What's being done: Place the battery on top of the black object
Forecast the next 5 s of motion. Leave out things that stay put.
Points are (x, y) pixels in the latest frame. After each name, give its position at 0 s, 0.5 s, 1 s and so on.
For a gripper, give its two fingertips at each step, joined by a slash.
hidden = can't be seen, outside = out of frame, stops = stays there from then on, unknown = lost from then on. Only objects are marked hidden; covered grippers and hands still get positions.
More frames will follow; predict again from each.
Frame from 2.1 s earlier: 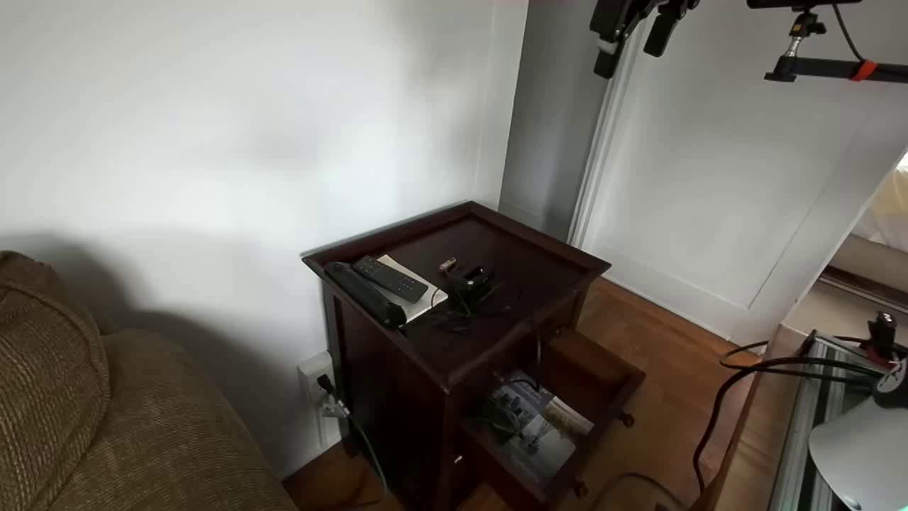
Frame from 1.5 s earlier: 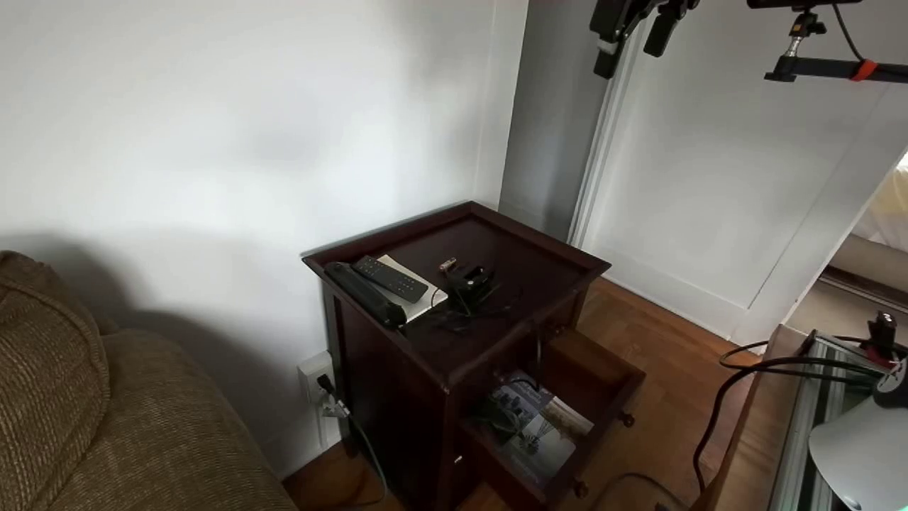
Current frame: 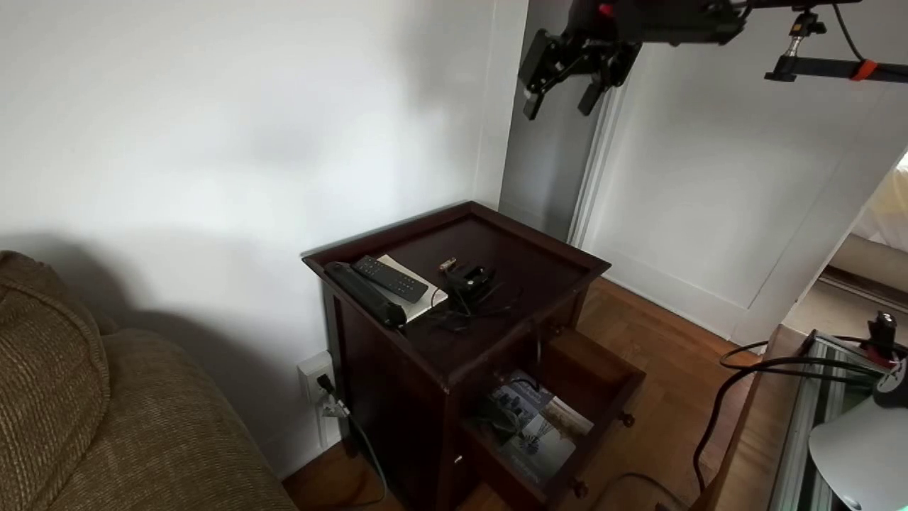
gripper: (579, 112)/(530, 117) (539, 177)/(491, 174) (531, 179)/(483, 175) (510, 230)/(464, 218) (497, 234)/(453, 222) (506, 225)/(464, 213) (503, 238)/(463, 229) (479, 251)/(445, 246) (473, 258)/(435, 252) (460, 264)/(440, 260) (462, 268)/(439, 264)

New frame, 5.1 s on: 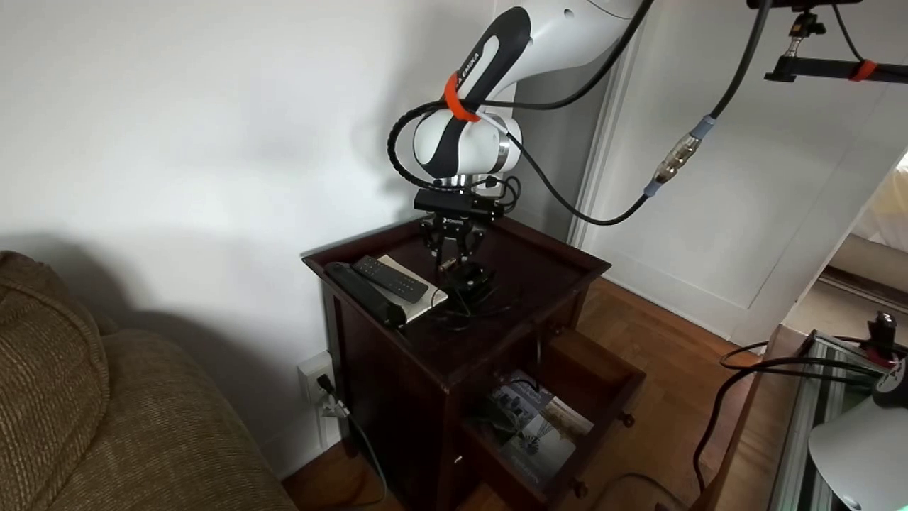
small copper and black battery: (448, 264) (447, 261) (444, 247) (446, 243) (451, 248) (463, 253) (473, 256) (476, 261) stops
gripper: (460, 268)/(440, 265) (453, 266)/(446, 265) (446, 247)/(439, 245) (455, 248)/(448, 246) (452, 251)/(445, 249) (472, 258)/(465, 256) (482, 262)/(475, 260) (484, 265)/(478, 264) stops

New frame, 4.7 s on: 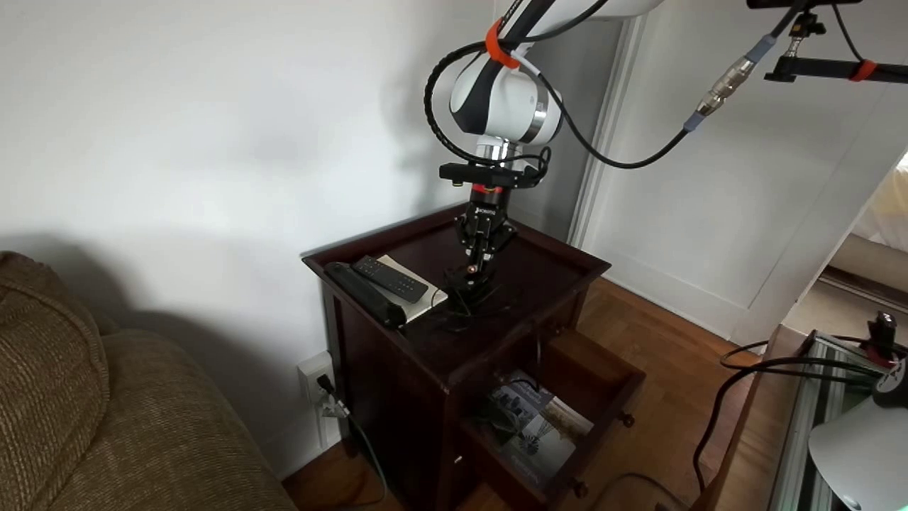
gripper: (482, 271)/(475, 269) (478, 270)/(471, 268) (478, 270)/(471, 268) (478, 271)/(471, 269) (477, 269)/(470, 267) (476, 269)/(470, 267) (478, 268)/(471, 266) (482, 268)/(474, 267) (479, 270)/(472, 268) (483, 269)/(464, 266) (488, 263)/(448, 257)

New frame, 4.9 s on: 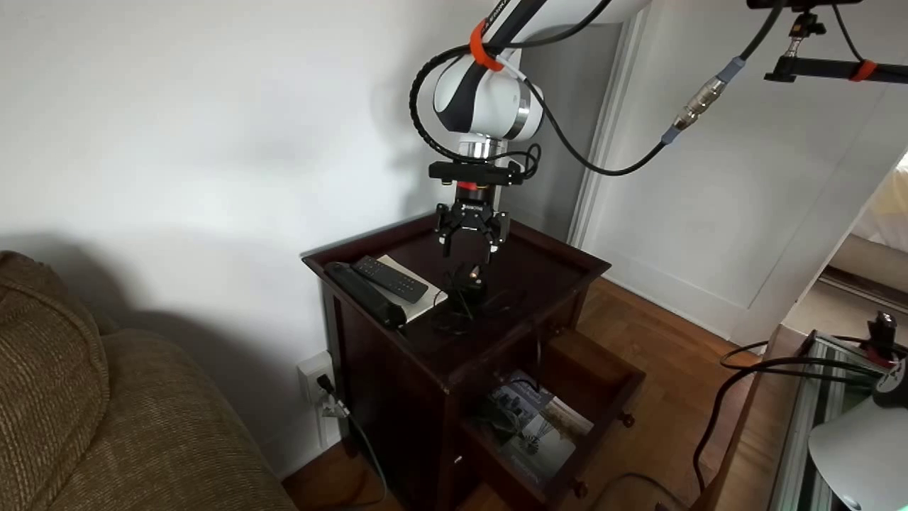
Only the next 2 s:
gripper: (488, 263)/(450, 257) (488, 259)/(445, 256) (486, 226)/(442, 229) (492, 200)/(451, 207) (498, 190)/(457, 199)

